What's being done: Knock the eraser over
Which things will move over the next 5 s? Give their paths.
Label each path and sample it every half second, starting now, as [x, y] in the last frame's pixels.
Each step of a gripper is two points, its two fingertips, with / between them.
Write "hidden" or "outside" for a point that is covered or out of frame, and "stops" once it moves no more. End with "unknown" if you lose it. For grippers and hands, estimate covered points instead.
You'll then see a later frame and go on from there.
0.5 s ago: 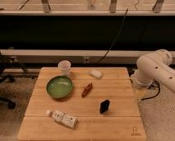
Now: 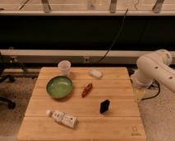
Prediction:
robot's right gripper: [135, 102]/[130, 82] [135, 102]/[130, 82] [135, 102]/[130, 82] [132, 102]/[128, 87] [129, 102]/[126, 92] [127, 101]/[125, 96] [125, 101]/[125, 100] [124, 102]/[123, 101] [122, 103]/[121, 102] [120, 104]/[119, 103] [118, 104]/[117, 103]

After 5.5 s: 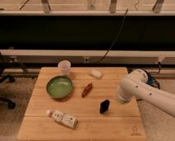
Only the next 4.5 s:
black eraser: [105, 107] [105, 107] [105, 107] [104, 106] [103, 106] [102, 106] [100, 106] [99, 106] [98, 106] [93, 103]
robot's right gripper: [116, 105]/[115, 104] [113, 105]/[113, 103] [112, 105]/[111, 103] [109, 105]/[109, 103] [108, 105]/[108, 104] [107, 105]/[106, 104] [105, 106]/[104, 104] [103, 106]/[102, 104] stops

